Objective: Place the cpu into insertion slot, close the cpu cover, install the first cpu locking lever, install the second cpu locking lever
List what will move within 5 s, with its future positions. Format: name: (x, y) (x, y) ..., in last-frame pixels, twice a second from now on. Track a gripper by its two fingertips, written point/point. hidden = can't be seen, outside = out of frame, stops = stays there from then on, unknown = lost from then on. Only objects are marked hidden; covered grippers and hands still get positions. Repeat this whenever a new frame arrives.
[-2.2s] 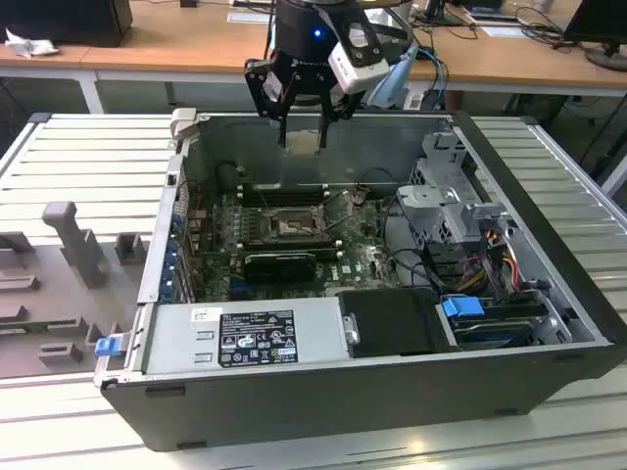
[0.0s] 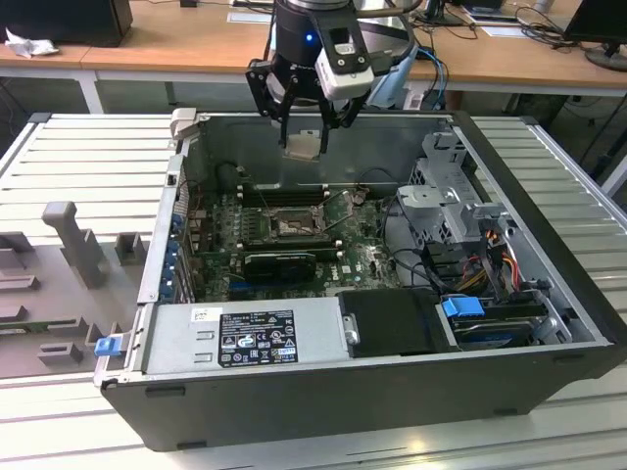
gripper: (321, 151)/(288, 146) (322, 152)/(289, 145) (322, 153)/(290, 145) (322, 154)/(291, 145) (323, 155)/(292, 145) (323, 155)/(293, 145) (323, 156)/(294, 145) (324, 158)/(295, 145) (324, 159)/(297, 145) stops

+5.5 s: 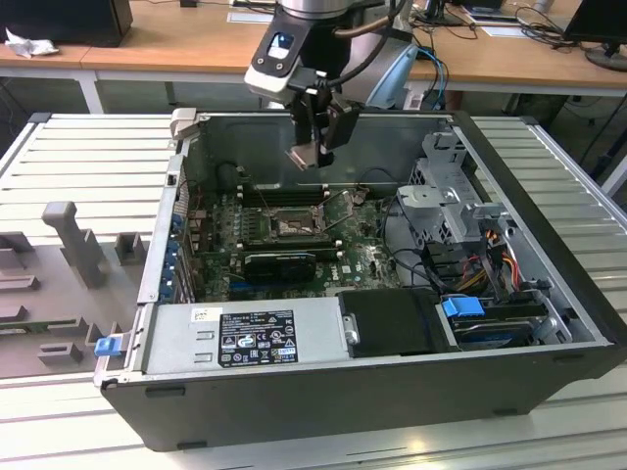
gripper: (323, 165)/(304, 147) (322, 168)/(307, 148) (320, 170)/(307, 150) (319, 171)/(308, 151) (318, 173)/(309, 152) (317, 173)/(310, 153) stops

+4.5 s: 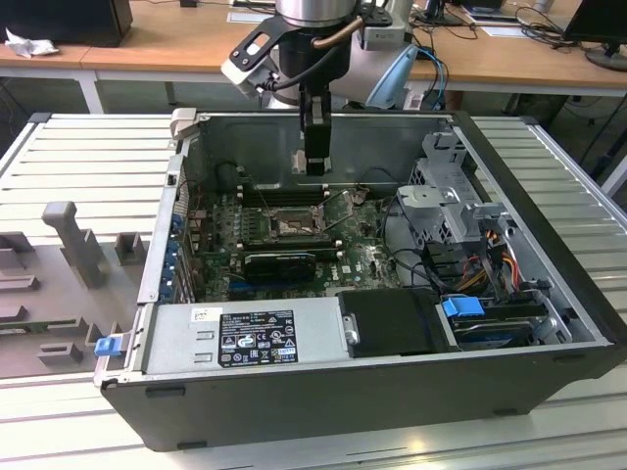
silver CPU chip: (312, 163) (312, 163) (311, 164) (311, 164) (310, 169) (310, 171) (309, 173) (309, 174) (308, 178) (308, 183) (307, 190)
gripper: (315, 175)/(313, 155) (315, 176)/(314, 155) (314, 177)/(315, 156) (313, 178)/(315, 157) (313, 182)/(315, 161) (312, 184)/(314, 163) (312, 186)/(314, 165) (312, 187)/(314, 166) (310, 192)/(313, 171) (311, 196)/(310, 176) (312, 202)/(308, 181)

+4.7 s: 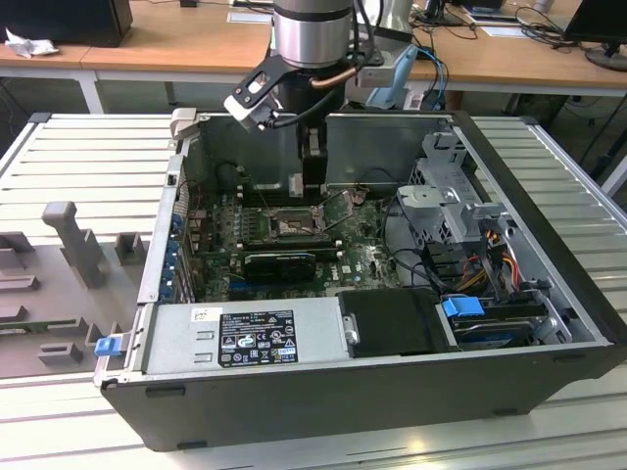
silver CPU chip: (308, 186) (307, 192) (306, 198) (306, 203) (305, 204) (305, 206) (305, 208) (305, 210) stops
gripper: (311, 198)/(309, 177) (312, 205)/(307, 184) (311, 210)/(307, 189) (309, 215)/(306, 194) (308, 220)/(305, 199) (308, 221)/(305, 200) (308, 221)/(305, 201) stops

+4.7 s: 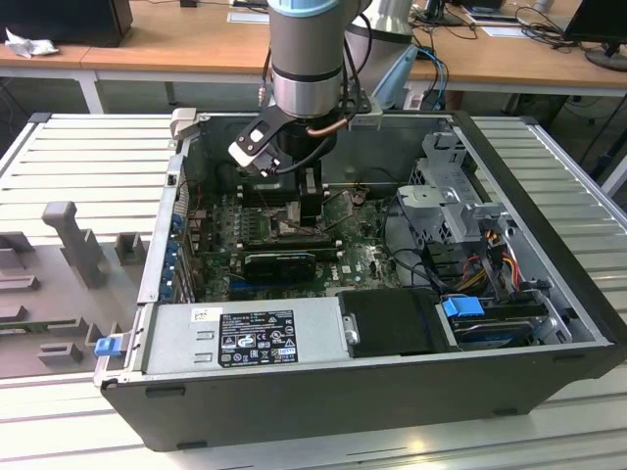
silver CPU chip: (305, 212) (305, 214) (305, 215) (305, 216) (304, 215) (303, 215) (298, 217) stops
gripper: (308, 226)/(305, 205) (308, 226)/(305, 206) (308, 228)/(305, 207) (307, 229)/(305, 208) (307, 229)/(304, 208) (307, 226)/(304, 206) (301, 228)/(298, 208) (297, 229)/(294, 209) (300, 232)/(297, 213) stops

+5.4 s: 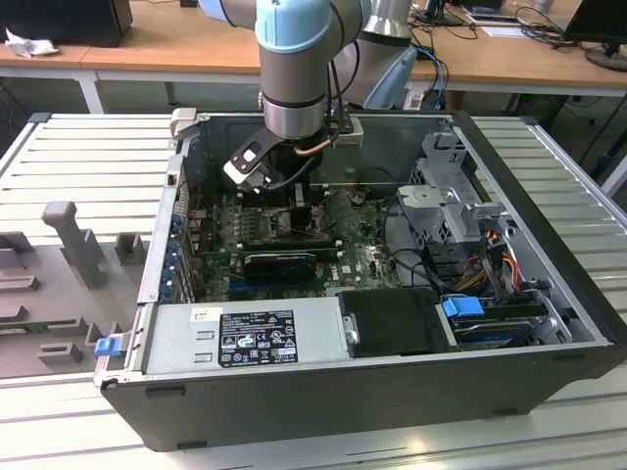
gripper: (298, 235)/(295, 216) (298, 236)/(295, 215) (298, 236)/(295, 211) (298, 235)/(294, 210) (298, 235)/(294, 210) (298, 232)/(294, 207) (298, 230)/(295, 208) (297, 227)/(296, 215) (296, 222)/(296, 222) stops

